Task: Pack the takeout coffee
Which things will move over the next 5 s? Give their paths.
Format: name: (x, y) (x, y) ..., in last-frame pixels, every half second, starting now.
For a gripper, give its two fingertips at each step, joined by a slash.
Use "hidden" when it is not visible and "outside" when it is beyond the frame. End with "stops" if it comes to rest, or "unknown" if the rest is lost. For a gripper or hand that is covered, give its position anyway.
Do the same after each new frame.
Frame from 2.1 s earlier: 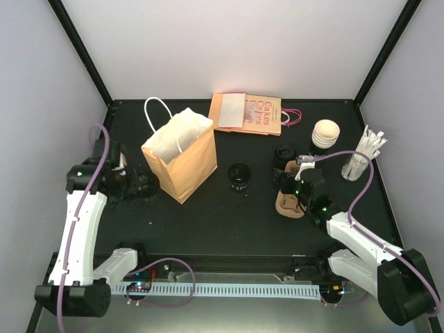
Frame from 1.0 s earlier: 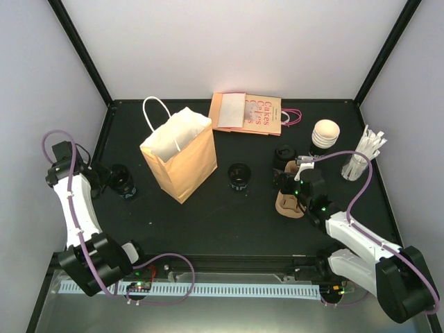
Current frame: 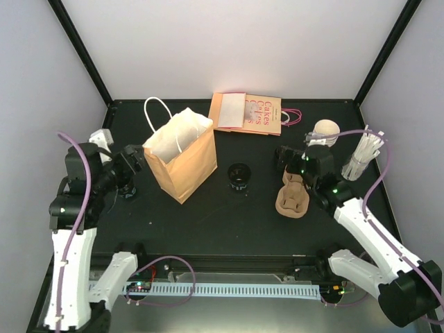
black cup lid: (285, 151) (285, 151) (285, 151) (285, 151) (285, 151) (285, 151) (285, 151) (285, 151) (276, 155) (260, 162) (244, 168)
robot's left gripper: (122, 157)/(143, 148) (175, 144)/(197, 152) (209, 163)/(227, 177) (214, 172)/(228, 190) (196, 174)/(211, 196) (197, 181)/(211, 202) (197, 181)/(211, 202) (197, 181)/(211, 202) (198, 181)/(212, 202) (195, 180)/(211, 199) (190, 176)/(209, 192)
robot's right gripper: (281, 148)/(307, 153) (312, 136)/(338, 146) (306, 149)/(325, 156) (279, 151)/(294, 151) (275, 147)/(284, 145) (279, 152)/(284, 150) (276, 152)/(281, 150) (279, 153)/(280, 152) (280, 148)/(281, 148) (267, 148)/(268, 148) (241, 162)/(242, 161)

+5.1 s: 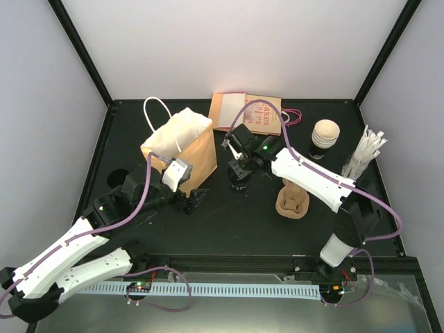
robot's right gripper: (239, 165)/(240, 164) (235, 171)/(236, 170) (233, 173)/(234, 172) (233, 175)/(234, 174) (230, 177)/(235, 173) (227, 172)/(238, 164) (227, 175)/(249, 162) (229, 177)/(250, 166) (231, 177)/(250, 167) (232, 177)/(249, 168) (231, 173)/(248, 165)

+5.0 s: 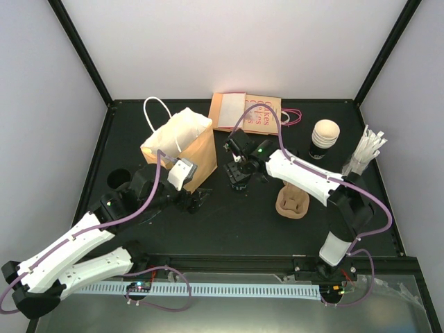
black coffee cup: (239, 177) (239, 177) (239, 177) (239, 176) (239, 175) (239, 173) (239, 173) (238, 178) (235, 184) (231, 200) (228, 220)
black cup lid: (239, 173) (239, 173) (239, 173) (239, 172) (239, 170) (239, 169) (238, 169) (237, 174) (235, 180) (231, 196) (227, 216)
robot's left gripper: (192, 178)/(211, 192) (192, 178)/(211, 192) (192, 178)/(211, 192) (193, 178)/(212, 192) (194, 179)/(213, 192) (195, 179)/(214, 193) (196, 179)/(216, 192) (198, 180)/(218, 193) (199, 180)/(219, 193) (196, 180)/(217, 190) (190, 187)/(208, 191)
robot's right gripper: (231, 173)/(248, 165) (232, 173)/(249, 165) (231, 175)/(248, 166) (231, 175)/(247, 167) (232, 173)/(249, 165) (232, 171)/(249, 164) (232, 172)/(248, 164) (231, 179)/(246, 170) (230, 182)/(245, 173) (226, 203)/(240, 191) (224, 224)/(236, 209)

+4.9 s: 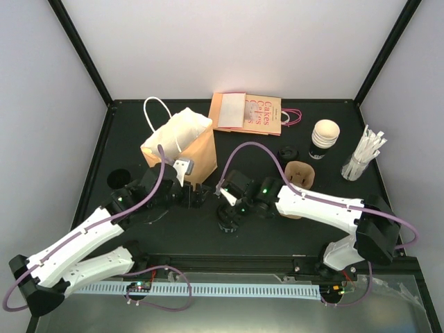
robot's left gripper: (190, 185)/(210, 190) (195, 201)/(207, 201) (202, 214)/(212, 213) (204, 218)/(215, 218) (203, 218)/(215, 220) (205, 224)/(214, 224) (209, 223)/(215, 223) (211, 224)/(216, 223) (212, 225)/(216, 224) (213, 227)/(216, 225) (209, 223)/(213, 221)
robot's right gripper: (224, 221)/(236, 207) (223, 227)/(235, 213) stops

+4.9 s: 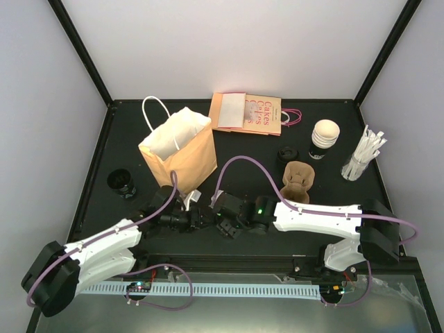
black coffee cup: (227, 223) (221, 219) (223, 224) (225, 230) (223, 220) (223, 215) (228, 222) (232, 231) (236, 232) (239, 231) (240, 231)
black cup lid: (226, 219) (221, 216) (222, 220) (223, 224) (221, 213) (221, 206) (228, 221) (233, 237) (238, 240) stops
robot's left gripper: (211, 224)/(215, 222) (201, 217)/(207, 215) (205, 214)/(209, 212) (208, 212)/(211, 211) (196, 195)/(201, 195) (195, 198)/(201, 197) (195, 199)/(202, 198) (195, 199)/(202, 198) (199, 207)/(206, 207) (211, 216)/(220, 224) (220, 221)/(230, 241)
robot's right gripper: (222, 229)/(234, 214) (213, 224)/(226, 209) (215, 226)/(228, 212) (217, 228)/(231, 215) (215, 214)/(230, 202) (212, 209)/(231, 196) (218, 218)/(239, 202) (216, 218)/(238, 201) (221, 226)/(241, 208) (234, 227)/(256, 216) (241, 223)/(262, 219)

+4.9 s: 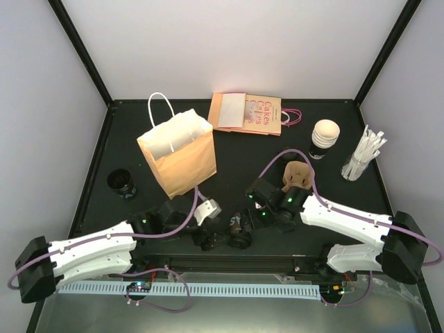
black coffee cup: (240, 231) (241, 231) (241, 228) (242, 225) stops
black cup lid: (240, 241) (241, 240) (241, 238) (242, 235) (242, 230) (242, 234) stops
robot's left gripper: (219, 220)/(229, 239) (225, 223)/(235, 246) (229, 223)/(237, 239) (231, 224)/(237, 237) (231, 218)/(236, 225) (224, 202)/(232, 207) (225, 207)/(241, 228) (222, 212)/(234, 233) (226, 219)/(235, 240) (229, 221)/(237, 242) (229, 223)/(235, 235)
robot's right gripper: (241, 224)/(262, 219) (240, 214)/(258, 212) (235, 207)/(247, 206) (233, 208)/(243, 207) (244, 193)/(255, 192) (250, 192)/(263, 190) stops

